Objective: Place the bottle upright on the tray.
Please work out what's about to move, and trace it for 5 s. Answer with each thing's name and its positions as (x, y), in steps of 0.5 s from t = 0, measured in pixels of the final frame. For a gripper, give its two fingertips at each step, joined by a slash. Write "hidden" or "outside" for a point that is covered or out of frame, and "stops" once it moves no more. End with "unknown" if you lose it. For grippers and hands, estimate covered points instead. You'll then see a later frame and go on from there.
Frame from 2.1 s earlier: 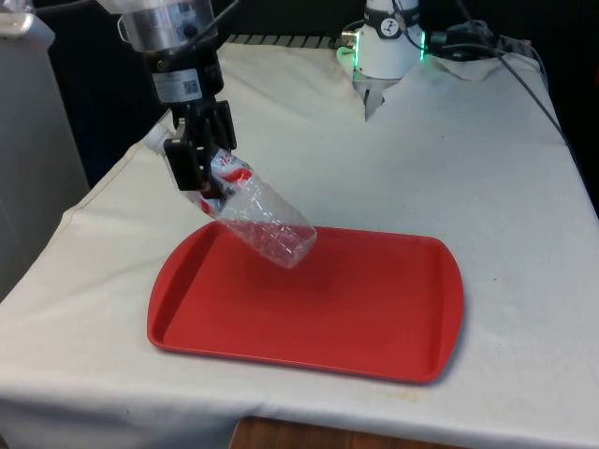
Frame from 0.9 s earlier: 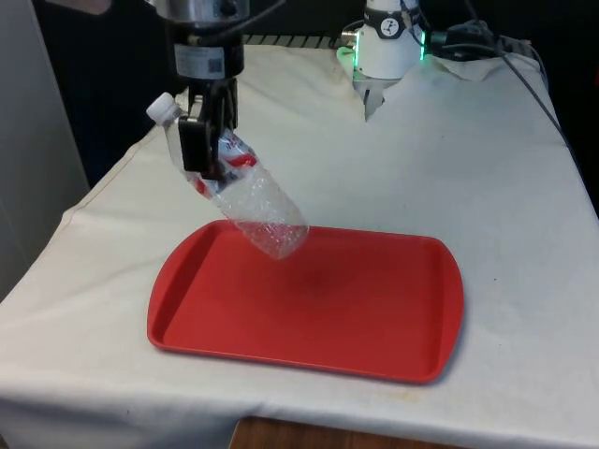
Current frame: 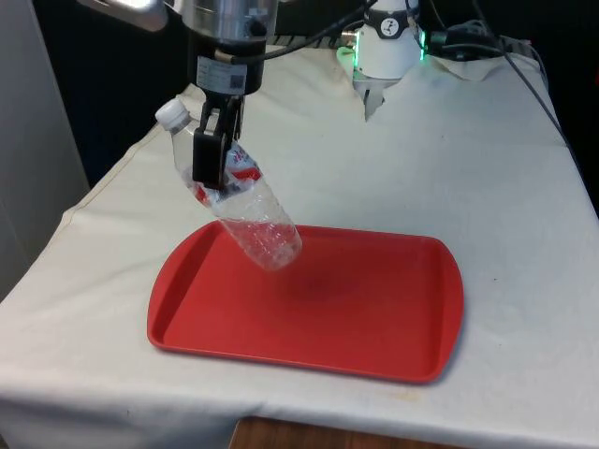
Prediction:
clear plastic water bottle: (234, 189) (231, 199) (225, 204) (221, 199) (220, 197) (218, 197) (225, 198) (242, 201) (251, 204) (246, 211) (246, 217)
black two-finger gripper: (214, 187)/(222, 171) (212, 196)/(219, 180) (207, 201)/(215, 185) (205, 200)/(213, 184) (207, 199)/(216, 184) (208, 198)/(216, 183) (215, 200)/(224, 185) (233, 202)/(240, 187) (242, 205)/(248, 190) (238, 212)/(244, 196) (237, 218)/(243, 202)

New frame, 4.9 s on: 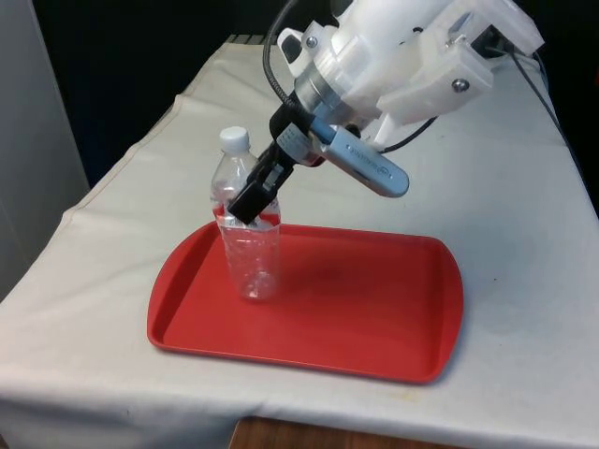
black two-finger gripper: (238, 218)/(243, 202) (238, 219)/(243, 203) (238, 221)/(245, 202) (235, 225)/(246, 195) (233, 223)/(247, 184) (232, 209)/(246, 172) (231, 193)/(248, 158) (231, 179)/(254, 146) (234, 169)/(263, 138) (237, 158)/(271, 130) (240, 142)/(276, 118)

